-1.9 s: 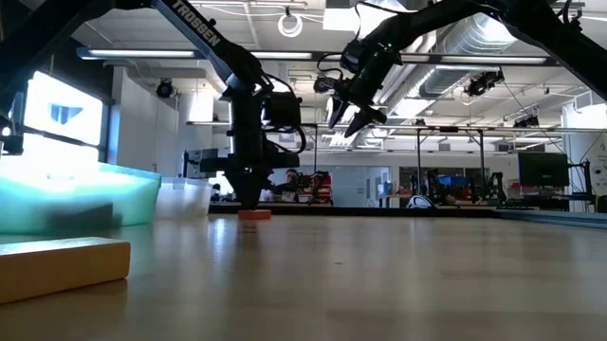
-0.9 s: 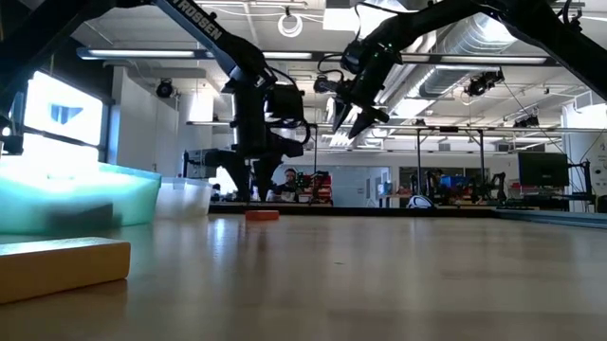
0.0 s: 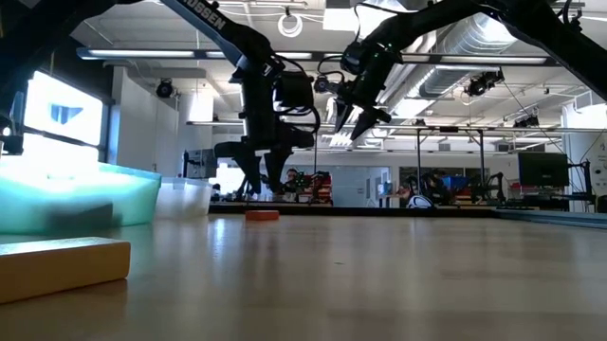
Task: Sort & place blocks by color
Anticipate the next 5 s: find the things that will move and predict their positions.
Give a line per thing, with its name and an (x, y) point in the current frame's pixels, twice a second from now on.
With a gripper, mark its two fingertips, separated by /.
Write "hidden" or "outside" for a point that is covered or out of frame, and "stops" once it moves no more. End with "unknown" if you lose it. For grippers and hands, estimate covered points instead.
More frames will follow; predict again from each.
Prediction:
red block: (262, 215) (262, 215) (262, 215) (261, 215) (247, 181) (213, 117) (149, 136) (99, 152) hidden hidden hidden
robot's left gripper: (259, 191)/(272, 190) (255, 201)/(269, 201) (254, 209)/(267, 209) (250, 220)/(262, 221) (250, 192)/(256, 192) (207, 108)/(212, 105) (141, 119)/(143, 117) (89, 155)/(88, 156) (98, 155)/(92, 159) (84, 145)/(72, 147) (44, 115)/(25, 109)
robot's right gripper: (336, 133)/(350, 140) (335, 132)/(349, 139) (333, 132)/(347, 139) (333, 132)/(347, 139) (332, 131)/(347, 139) (329, 130)/(343, 138) (317, 123)/(329, 133) (306, 117)/(320, 130) (301, 108)/(319, 123) (291, 89)/(316, 107) (261, 47)/(291, 76)

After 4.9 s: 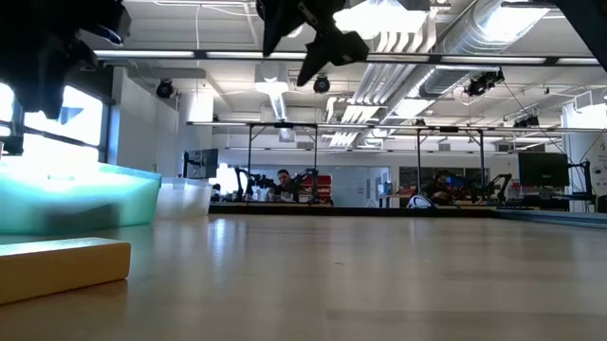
orange block: (57, 268) (57, 268) (57, 268) (57, 268) (57, 268) (57, 268) (57, 268) (50, 266) (57, 252) (68, 220) (67, 180)
robot's left gripper: (55, 120)/(37, 117) outside outside outside outside outside outside outside outside outside outside
robot's right gripper: (273, 61)/(303, 86) outside/(205, 0) outside outside outside (41, 153)/(17, 161) (69, 292)/(46, 264) (76, 322)/(57, 299) (72, 290)/(69, 281) (95, 214)/(105, 215) (82, 181)/(104, 187)

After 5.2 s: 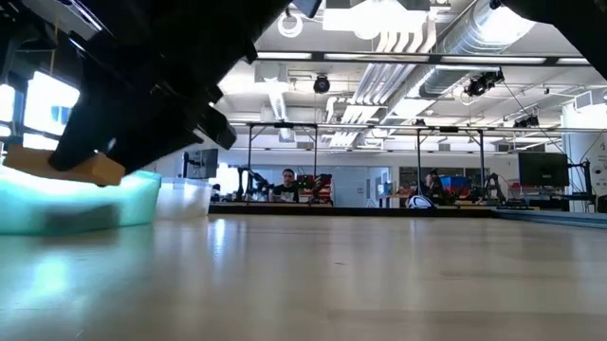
orange block: (64, 165) (27, 98) hidden hidden hidden hidden hidden hidden hidden hidden hidden
robot's left gripper: outside (16, 55)/outside (36, 46)/(11, 21) (35, 46)/(10, 21) (35, 46)/(9, 21) (35, 45)/(8, 20) outside (39, 6)/outside (29, 29)/outside (47, 49)/outside (64, 60)/(18, 33)
robot's right gripper: (70, 169)/(95, 178) outside/(30, 109) outside outside outside outside outside outside outside outside outside

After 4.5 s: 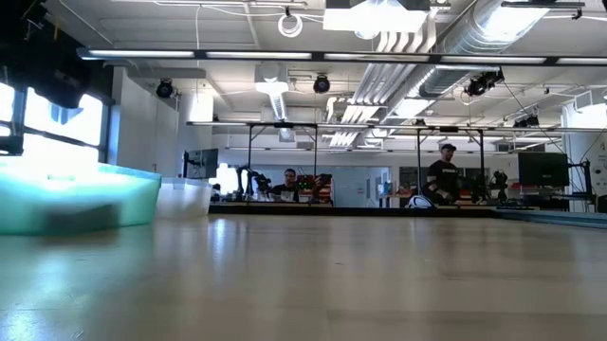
robot's left gripper: (47, 49)/outside (64, 60)/(18, 33) stops
robot's right gripper: outside outside outside outside outside outside/(461, 14) (463, 55)/(458, 70) (465, 93)/(460, 108) (465, 110)/(463, 123) (466, 116)/(464, 129) (466, 116)/(464, 129)

